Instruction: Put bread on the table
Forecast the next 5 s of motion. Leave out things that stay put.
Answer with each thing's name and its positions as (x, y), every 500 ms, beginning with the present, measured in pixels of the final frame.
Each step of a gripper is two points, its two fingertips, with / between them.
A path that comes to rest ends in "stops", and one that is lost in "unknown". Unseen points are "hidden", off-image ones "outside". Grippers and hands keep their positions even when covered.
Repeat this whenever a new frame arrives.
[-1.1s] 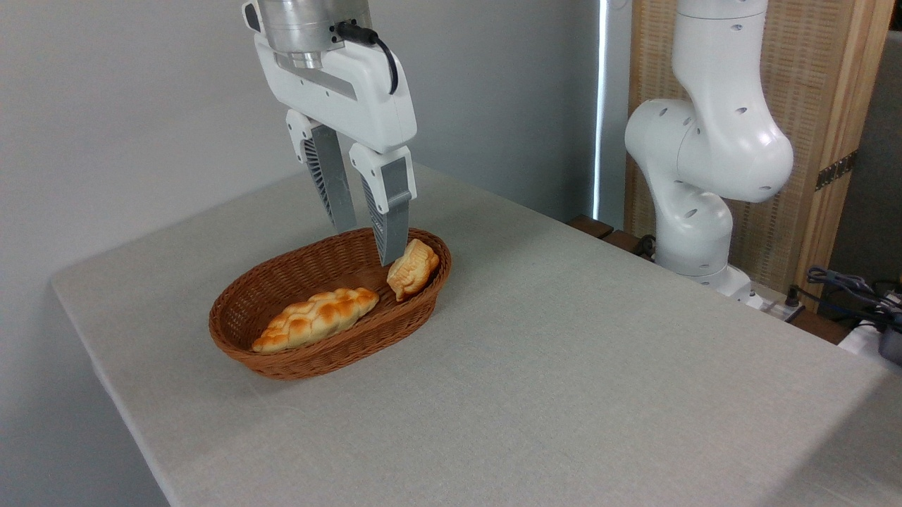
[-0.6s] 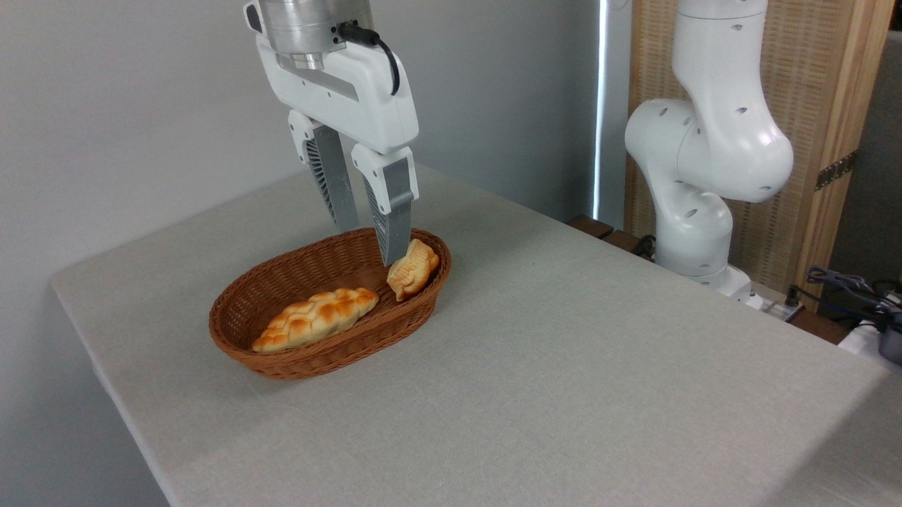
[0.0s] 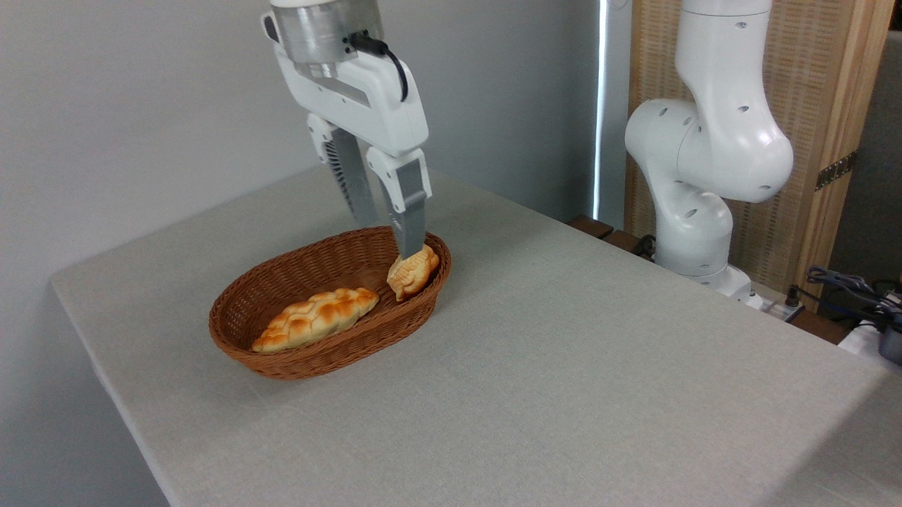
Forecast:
small round golden bread: (413, 269) (413, 269) (413, 269) (413, 269) (413, 270) (410, 272) (397, 265) (384, 259) (371, 252) (360, 297) (349, 342)
robot gripper: (410, 256)/(368, 225) (412, 263)/(381, 232) (417, 280)/(390, 249) (413, 276)/(386, 246) (419, 283)/(393, 255) (421, 287)/(399, 263) (407, 277)/(386, 255) (392, 267)/(373, 247) (378, 256)/(359, 239) (368, 304)/(347, 283) (358, 352)/(335, 326)

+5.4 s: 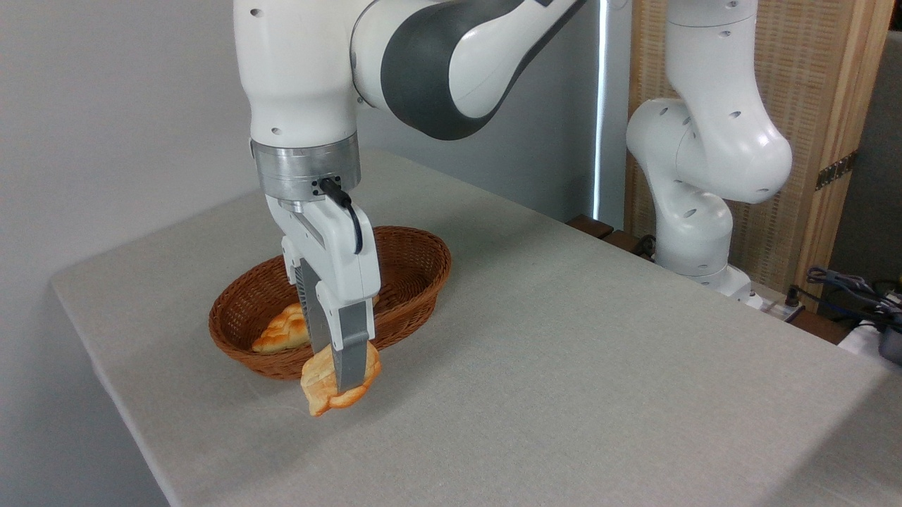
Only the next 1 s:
small round golden bread: (340, 377) (414, 418) (428, 439)
robot gripper: (350, 390)/(326, 361) (345, 392)/(313, 348) (354, 352)/(310, 304)

